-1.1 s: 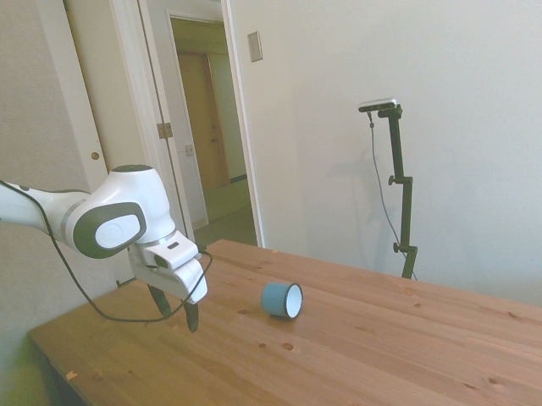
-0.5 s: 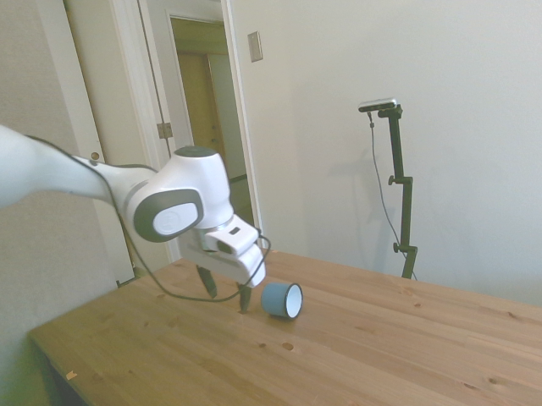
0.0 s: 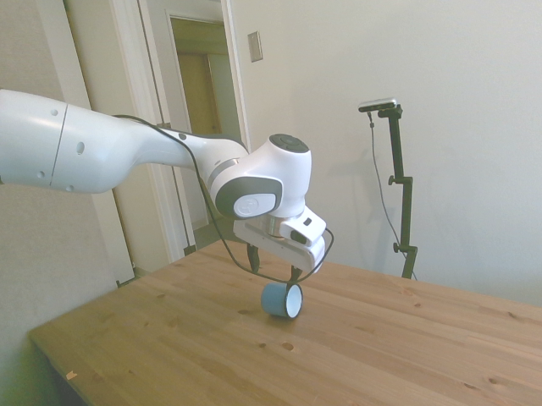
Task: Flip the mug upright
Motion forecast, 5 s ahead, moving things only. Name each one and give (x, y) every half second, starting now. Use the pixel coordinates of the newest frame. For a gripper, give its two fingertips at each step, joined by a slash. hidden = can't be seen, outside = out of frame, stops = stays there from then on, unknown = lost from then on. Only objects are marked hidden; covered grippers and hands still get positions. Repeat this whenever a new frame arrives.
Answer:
blue enamel mug: (282, 300) (282, 300) (282, 300) (282, 300) (282, 300) (282, 300) (282, 300) (281, 300) (282, 296) (282, 288) (279, 286)
gripper: (291, 290)/(261, 273) (310, 300)/(280, 282) (301, 301)/(276, 281) (291, 304)/(269, 282) (287, 301)/(267, 278) (288, 302)/(267, 279) (287, 302)/(268, 281) (281, 297)/(272, 287) (273, 289)/(272, 288) (272, 280)/(272, 280) (268, 278)/(268, 278)

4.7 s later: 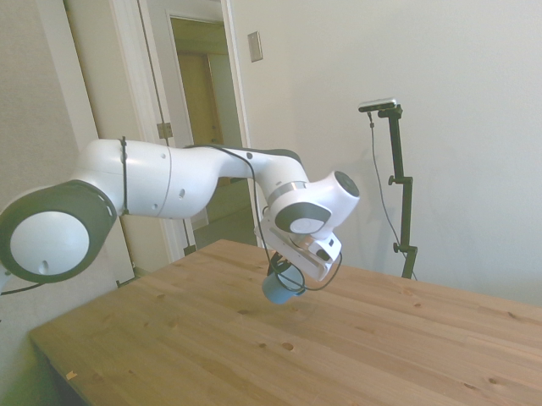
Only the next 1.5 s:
blue enamel mug: (283, 284) (277, 288) (289, 299) (287, 303)
gripper: (274, 275)/(274, 275) (267, 283)/(267, 283) (278, 295)/(278, 295) (277, 299)/(277, 299)

